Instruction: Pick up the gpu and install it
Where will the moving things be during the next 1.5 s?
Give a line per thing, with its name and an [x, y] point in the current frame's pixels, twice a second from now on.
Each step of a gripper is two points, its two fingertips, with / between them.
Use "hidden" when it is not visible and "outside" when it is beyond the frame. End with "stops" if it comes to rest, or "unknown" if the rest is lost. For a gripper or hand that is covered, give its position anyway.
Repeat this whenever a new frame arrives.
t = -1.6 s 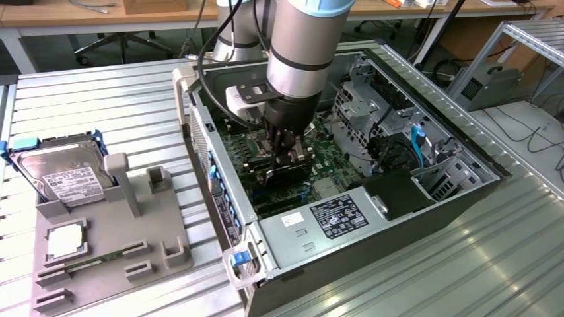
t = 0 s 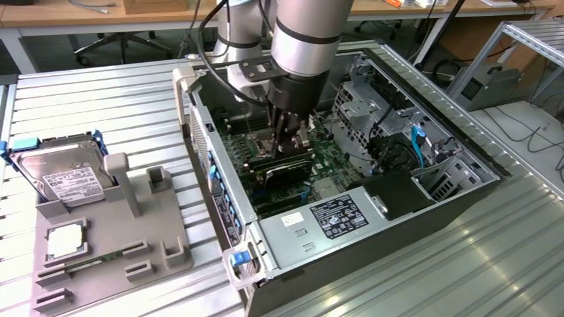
gripper: [279, 151]/[279, 151] [281, 146]/[281, 146] [282, 141]/[282, 141] [283, 139]/[283, 139]

